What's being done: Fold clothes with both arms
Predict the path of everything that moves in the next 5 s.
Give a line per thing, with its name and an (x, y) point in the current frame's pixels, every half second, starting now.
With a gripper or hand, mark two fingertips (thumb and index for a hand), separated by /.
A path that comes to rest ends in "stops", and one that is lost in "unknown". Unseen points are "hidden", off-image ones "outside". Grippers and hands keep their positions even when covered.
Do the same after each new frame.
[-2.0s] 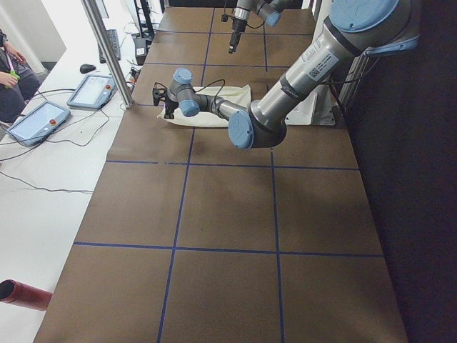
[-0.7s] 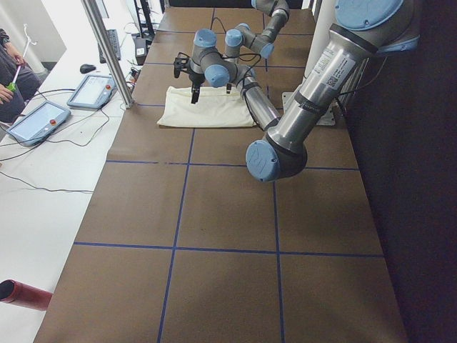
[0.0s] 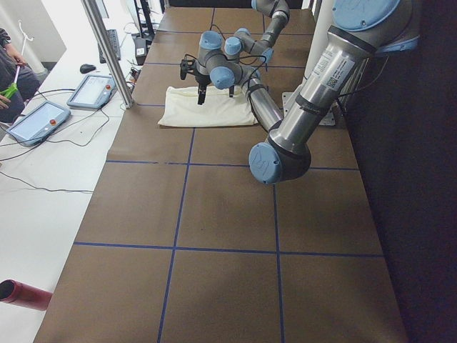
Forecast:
green-handled reacher tool: (17, 68) (11, 55) (5, 40) (6, 39) (8, 41) (8, 43) (9, 44) (11, 46) (13, 48) (15, 51) (15, 51)
hand on the right: (19, 63)/(24, 66) (17, 62)/(22, 66) (17, 59)/(23, 64) (18, 58)/(24, 63) outside outside outside outside outside (9, 48)/(14, 52) (10, 48)/(15, 52)
robot's left gripper: (200, 104)/(201, 89) (200, 105)/(201, 90) (201, 104)/(202, 89) (202, 103)/(204, 88) (204, 102)/(206, 87) (223, 107)/(221, 93) (248, 115)/(241, 103) (253, 124)/(247, 113) (254, 125)/(249, 117) (253, 124)/(251, 121) (252, 119)/(252, 118)
robot's right gripper: (232, 97)/(231, 87) (230, 95)/(229, 85) (228, 94)/(228, 83) (225, 89)/(224, 79) (217, 79)/(217, 69) (218, 72)/(217, 64) (221, 68)/(220, 61) stops

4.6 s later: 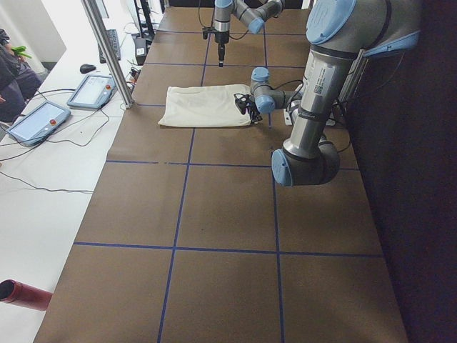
green-handled reacher tool: (16, 51) (15, 51) (14, 51) (26, 55) (33, 56) (26, 51) (18, 45) (15, 42) (13, 38) (11, 34) (10, 35)
hand on the left: (1, 96)/(5, 100) (2, 96)/(6, 100) (2, 96)/(6, 99) outside outside (10, 91)/(15, 97) outside outside outside (2, 96)/(6, 100) (2, 97)/(6, 101)
hand on the right: (9, 48)/(14, 52) (10, 48)/(16, 52) (12, 47)/(18, 52) (24, 53)/(31, 54) (27, 54)/(34, 55) (19, 52)/(25, 51) (15, 48)/(21, 46) (15, 44)/(22, 42) (13, 41)/(20, 38) (9, 38)/(16, 36) (6, 38)/(12, 36)
robot's left gripper: (252, 123)/(251, 122) (253, 118)/(252, 117) (254, 114)/(253, 113) (254, 114)/(253, 113) (254, 114)/(253, 113) (254, 115)/(253, 114) (254, 115)/(253, 114) (254, 115)/(253, 114) (254, 114)/(253, 113) (255, 111)/(254, 110) (267, 104)/(266, 102)
robot's right gripper: (221, 68)/(221, 61) (225, 71)/(226, 65) (236, 84)/(242, 78) (247, 92)/(255, 85) (247, 94)/(255, 87) (245, 96)/(252, 89) (244, 97)/(252, 89) (245, 96)/(250, 91) (245, 94)/(245, 94) (245, 92)/(246, 92) (260, 85)/(261, 85)

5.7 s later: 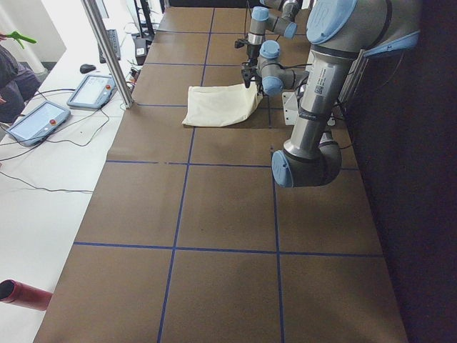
cream cloth garment: (222, 104) (217, 105) (211, 105) (206, 106) (206, 106) (206, 106) (206, 106) (206, 106) (211, 106) (216, 107) (218, 107)
green-handled reacher tool: (9, 36) (8, 40) (8, 43) (7, 46) (12, 45) (17, 44) (30, 37) (43, 31) (49, 33) (54, 36) (52, 40)
hand on the left: (1, 99)/(6, 101) outside outside outside outside outside outside outside outside outside (59, 36)/(63, 39)
hand on the right: (2, 39)/(6, 36) outside outside outside outside (15, 41)/(22, 42) (30, 35)/(36, 36) (41, 30)/(48, 29) outside outside outside
robot's left gripper: (258, 95)/(258, 93) (219, 94)/(218, 93) (198, 102)/(198, 101) (184, 112)/(181, 102) (184, 120)/(181, 105) (196, 119)/(193, 103) (203, 119)/(200, 103) (213, 116)/(210, 100) (229, 118)/(226, 102) (245, 114)/(242, 98) (246, 113)/(243, 97)
robot's right gripper: (249, 80)/(249, 80) (219, 76)/(219, 76) (201, 86)/(201, 86) (192, 87)/(198, 84) (182, 74)/(192, 70) (177, 64)/(186, 60) (176, 60)/(184, 57) stops

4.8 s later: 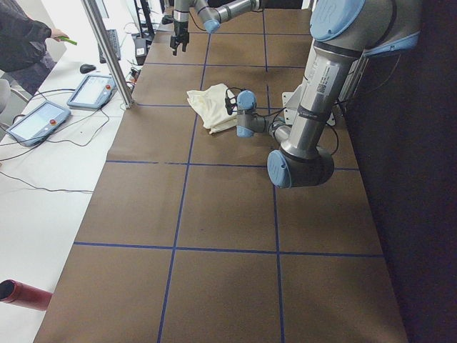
green-handled reacher tool: (57, 38) (49, 41) (42, 42) (39, 41) (35, 40) (29, 38) (22, 33) (20, 30) (22, 28) (24, 26) (24, 24)
hand on the left: (64, 36)/(69, 38) (55, 37)/(60, 40) (48, 39)/(53, 42) (42, 38)/(47, 42) (37, 37)/(41, 43) (30, 35)/(34, 42) (19, 29)/(23, 36) (17, 44)/(19, 51) (24, 46)/(28, 53) (32, 39)/(38, 45) (34, 34)/(39, 41)
hand on the right: outside outside (30, 22)/(34, 23) (32, 23)/(38, 21) (35, 24)/(41, 19) (37, 25)/(44, 18) (35, 26)/(47, 19) outside outside outside outside
robot's left gripper: (247, 113)/(244, 97) (236, 115)/(234, 98) (199, 136)/(201, 116) (146, 179)/(155, 159) (139, 214)/(157, 196) (174, 248)/(191, 228) (184, 260)/(197, 237) (188, 257)/(198, 233) (189, 258)/(199, 234) (191, 256)/(197, 231) (192, 256)/(197, 231)
robot's right gripper: (176, 57)/(184, 53) (176, 56)/(184, 52) (181, 45)/(187, 39) (195, 23)/(196, 16) (214, 10)/(214, 4) (222, 7)/(221, 2) (225, 5)/(225, 1) (228, 7)/(229, 2) stops

